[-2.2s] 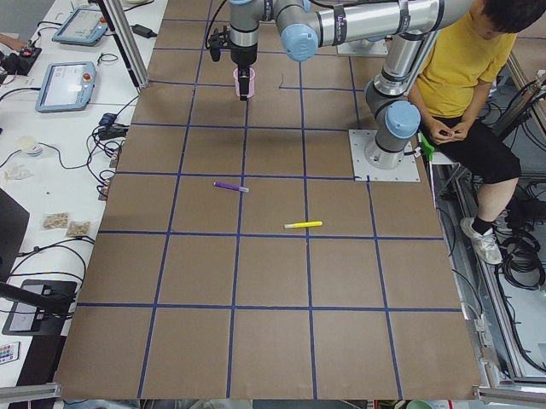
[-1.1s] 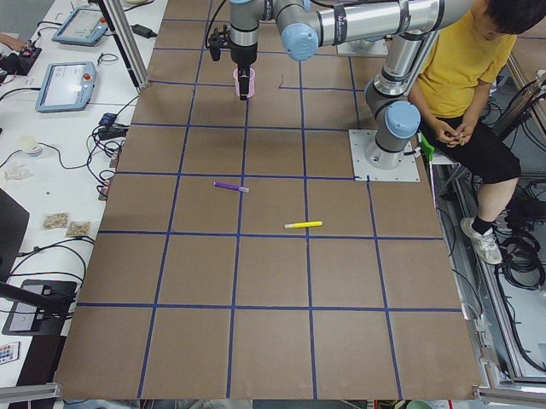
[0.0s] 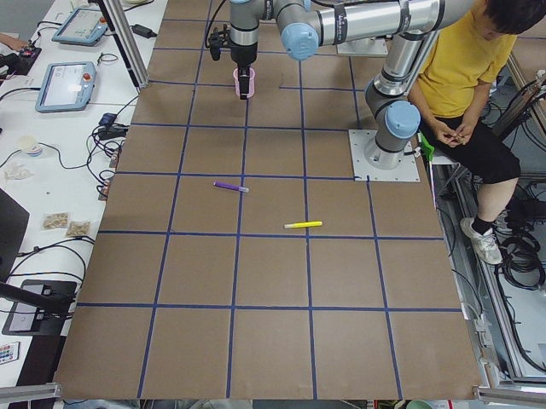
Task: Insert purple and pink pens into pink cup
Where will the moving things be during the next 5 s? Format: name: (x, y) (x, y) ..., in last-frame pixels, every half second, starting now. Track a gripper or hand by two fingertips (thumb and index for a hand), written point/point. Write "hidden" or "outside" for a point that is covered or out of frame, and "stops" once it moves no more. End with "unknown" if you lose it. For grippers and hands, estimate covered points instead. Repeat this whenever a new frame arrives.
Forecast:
hand of person in yellow on the left: (456, 134)/(458, 140) (455, 134)/(455, 139) (455, 134)/(455, 139) (456, 133)/(456, 138) (457, 132)/(457, 138) (457, 132)/(457, 137) (454, 134)/(453, 140) (451, 136)/(449, 142) (449, 137)/(447, 143) stops
hand of person in yellow on the right: (456, 132)/(459, 140) (456, 134)/(455, 142) (456, 134)/(454, 142) (456, 134)/(454, 142) (456, 134)/(455, 141) (456, 134)/(455, 141) (454, 135)/(453, 142) (453, 136)/(451, 143) (451, 137)/(449, 144) stops
robot's left gripper: (244, 100)/(242, 81) (244, 101)/(242, 82) (244, 101)/(242, 82) (244, 98)/(243, 80) (246, 82)/(245, 66) (249, 72)/(249, 56) (245, 88)/(245, 71) (231, 138)/(236, 120) (221, 170)/(231, 154) (217, 186)/(227, 169) (217, 192)/(225, 176)
robot's right gripper: outside outside outside (262, 4)/(252, 6) (262, 6)/(254, 8) (259, 8)/(257, 8) outside outside (245, 5)/(242, 5) (241, 31)/(237, 30) (243, 51)/(240, 50)

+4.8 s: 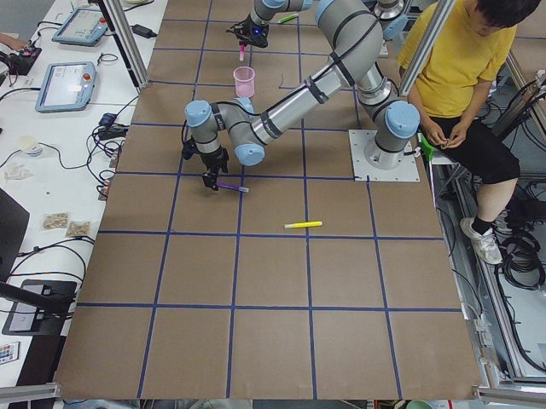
purple pen: (231, 187) (231, 186) (231, 185) (230, 185) (226, 148) (221, 111) (216, 74) (222, 72) (229, 70) (235, 68) (236, 71)
pink pen: (242, 49) (243, 58) (244, 68) (245, 78) stops
robot's left gripper: (216, 190)/(226, 173) (220, 193)/(225, 180) (222, 191)/(225, 184) (222, 187)/(223, 184) (216, 170)/(217, 166) (210, 119)/(210, 115) (208, 75)/(209, 71) (223, 63)/(223, 59) (229, 64)/(228, 60) (228, 68)/(227, 64) (229, 70)/(228, 67)
robot's right gripper: (243, 45)/(239, 44) (245, 58)/(242, 58) (247, 65)/(242, 64) (251, 60)/(233, 57) (243, 32)/(222, 25) (241, 5)/outside outside outside outside stops

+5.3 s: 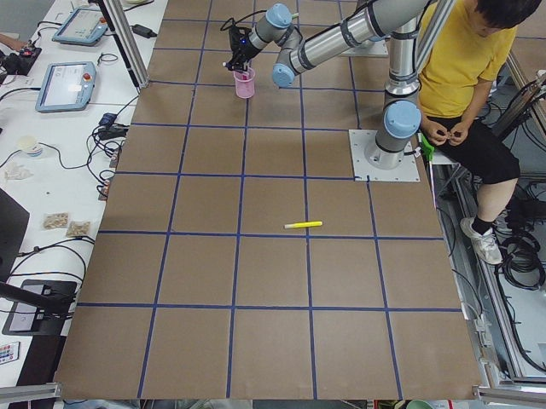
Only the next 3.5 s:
robot's left gripper: (229, 71)/(228, 68) (229, 72)/(229, 68) (230, 74)/(229, 68) (231, 77)/(228, 60) (226, 85)/(223, 66) (235, 91)/(234, 73) (251, 78)/(253, 62) (242, 68)/(246, 51)

